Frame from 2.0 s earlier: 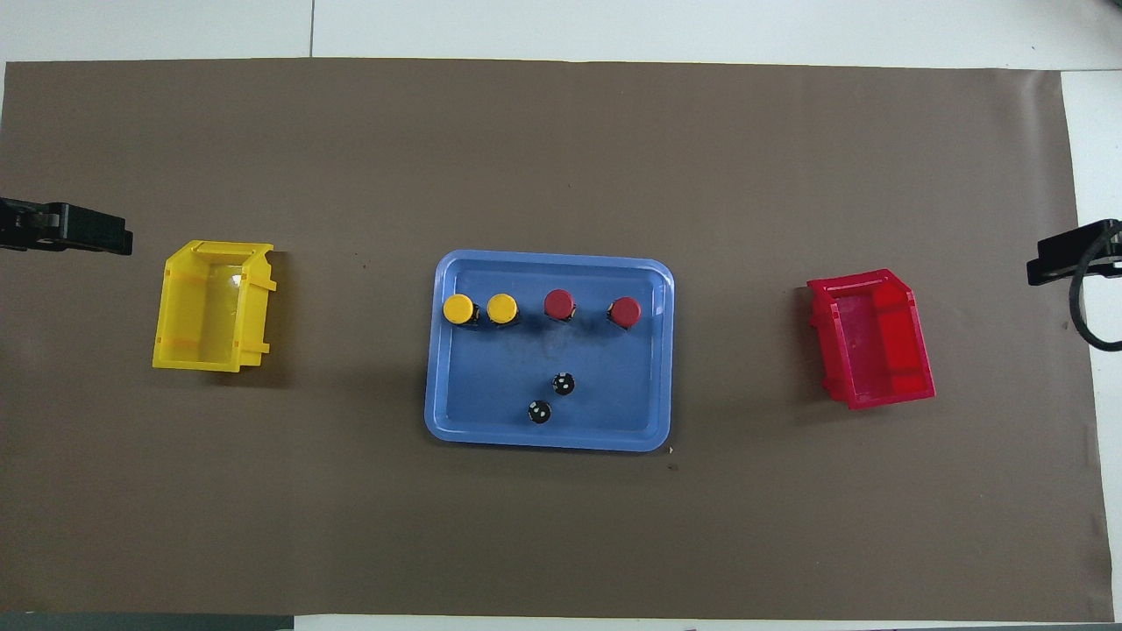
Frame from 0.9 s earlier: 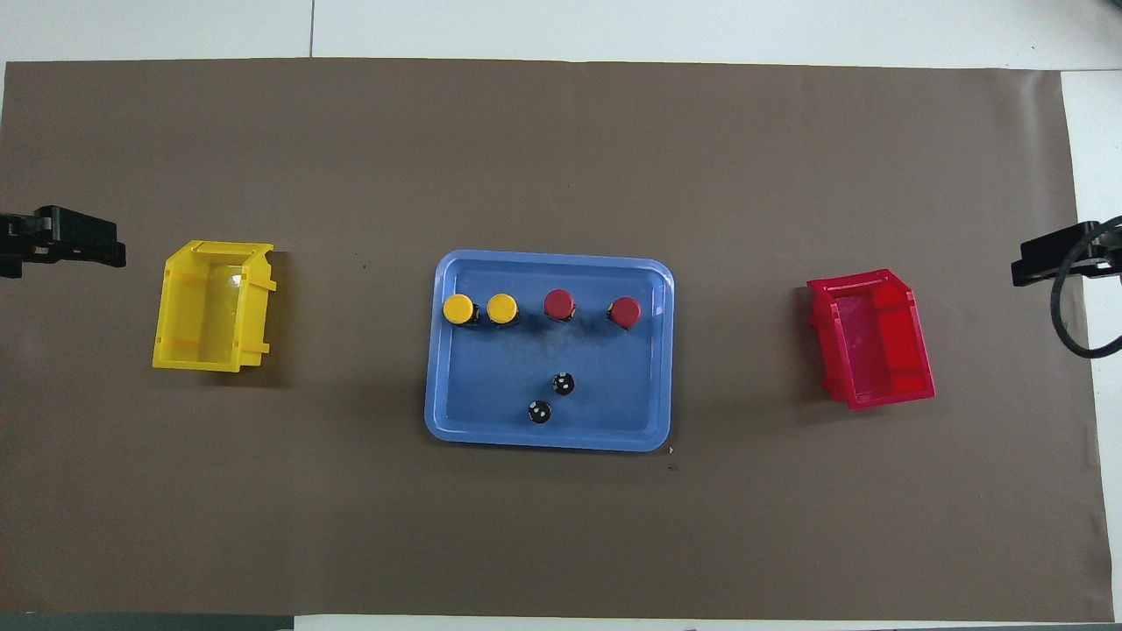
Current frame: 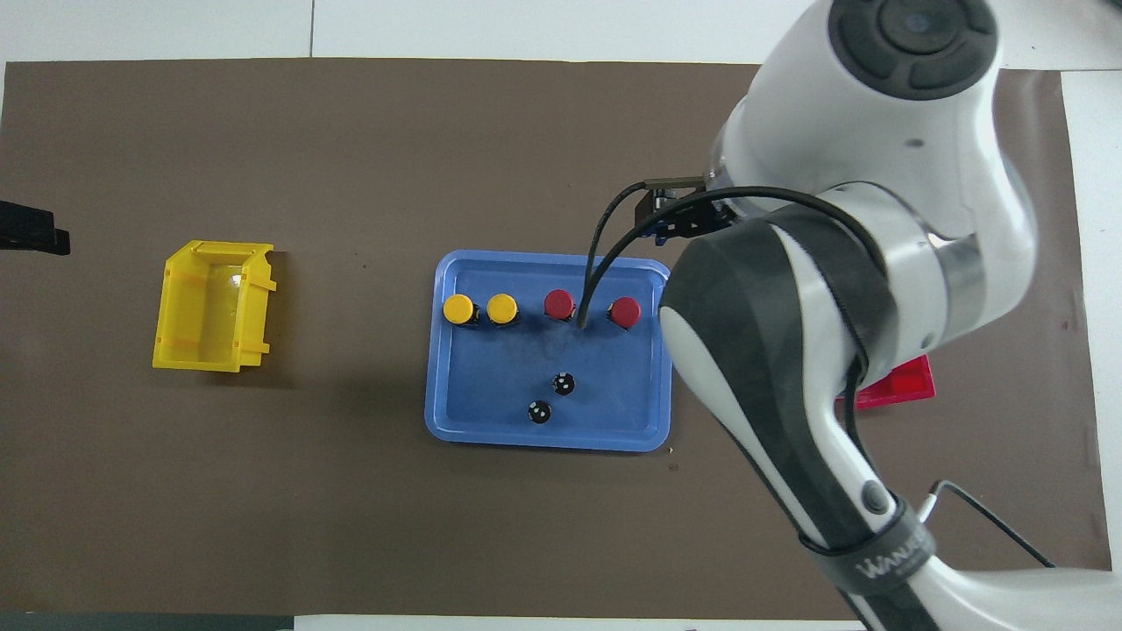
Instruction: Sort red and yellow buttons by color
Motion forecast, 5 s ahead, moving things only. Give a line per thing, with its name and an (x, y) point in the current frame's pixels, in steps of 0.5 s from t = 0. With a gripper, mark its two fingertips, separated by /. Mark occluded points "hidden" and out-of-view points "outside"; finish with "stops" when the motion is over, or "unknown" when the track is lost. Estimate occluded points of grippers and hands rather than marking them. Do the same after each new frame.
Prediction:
yellow button: (459, 310) (459, 310) (459, 310) (459, 310) (459, 310) (459, 310) (459, 310) (459, 310) (459, 310) (436, 316) (279, 281)
red button: (624, 312) hidden (624, 312) (624, 312) hidden hidden (750, 286) (894, 348) (895, 365) (877, 372) (877, 372)
robot's left gripper: (53, 242)/outside (68, 238)/outside (140, 244)/(46, 249) (169, 254)/(81, 259) (314, 243)/(235, 248) (444, 258)/(375, 259) (475, 292)/(427, 292) (482, 306)/(438, 306) (473, 302)/(437, 302) (460, 307)/(430, 308) (262, 260)/(228, 262)
robot's right gripper: (755, 234)/(667, 235) (683, 261)/(608, 261) (672, 286)/(605, 286) (662, 302)/(607, 302) (652, 313)/(604, 314) (641, 316)/(614, 316) (757, 282)/(724, 284) (954, 350)/(924, 356) (921, 361)/(893, 368) (893, 363)/(866, 372) (895, 367)/(868, 375)

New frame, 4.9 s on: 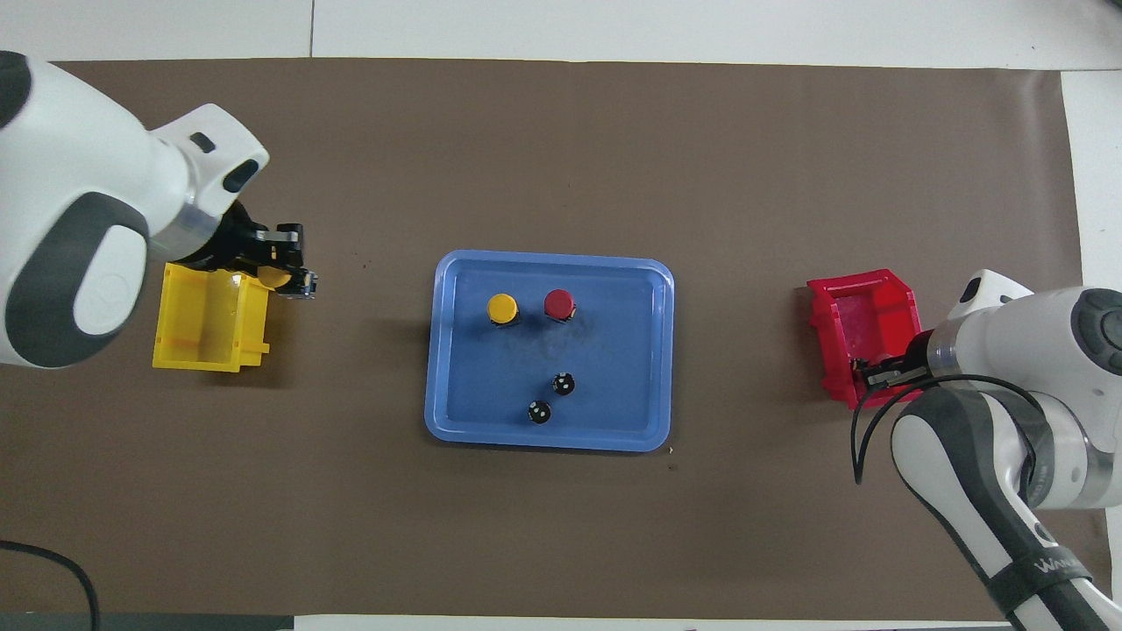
yellow button: (284, 279) (242, 300) (201, 321) stops
robot's left gripper: (291, 264)/(258, 266) (175, 264)/(143, 265) (197, 309)/(167, 310) (208, 316)/(179, 317) (210, 313)/(165, 314) (134, 293)/(51, 292) (102, 275)/(8, 270) (110, 273)/(17, 267) (110, 267)/(16, 261) (332, 244)/(254, 247) (507, 272)/(440, 278)
robot's right gripper: (894, 367)/(867, 375) (895, 371)/(868, 378) (907, 362)/(867, 372) (874, 281)/(819, 295) (639, 258)/(583, 261) (566, 276)/(517, 277) (583, 288)/(535, 289) (586, 299)/(541, 300) (578, 304)/(549, 304) (693, 274)/(660, 275) (908, 303)/(876, 306)

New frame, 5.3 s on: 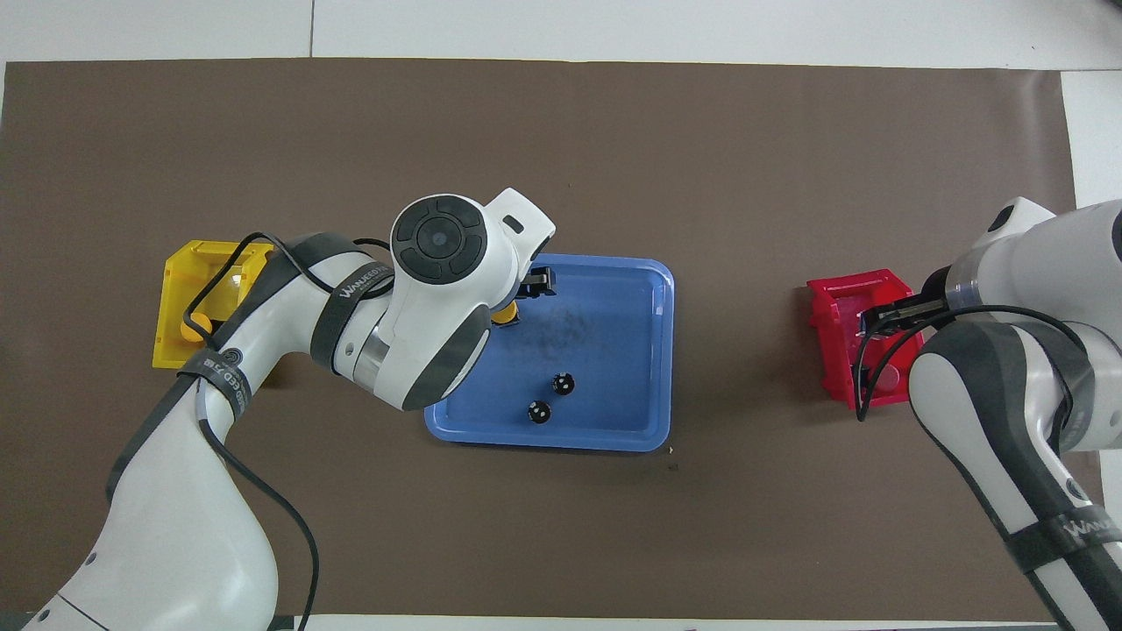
yellow button: (503, 308) (503, 308) (503, 308) (439, 288) (300, 253) (172, 233) (172, 245) (189, 265) (209, 270) stops
robot's left gripper: (530, 286)/(466, 291) (523, 289)/(474, 294) (518, 300)/(480, 304) (510, 292)/(481, 296) (307, 232)/(273, 238) (140, 213)/(106, 217) (175, 232)/(142, 235) (192, 253)/(161, 256) (215, 259)/(181, 262) (223, 246)/(150, 250) (184, 234)/(90, 233)
robot's right gripper: (909, 314)/(879, 320) (895, 323)/(866, 328) (891, 322)/(863, 327) (892, 326)/(857, 333) (947, 293)/(888, 304) (1094, 266)/(996, 285) outside/(1073, 278) outside/(1084, 292) stops

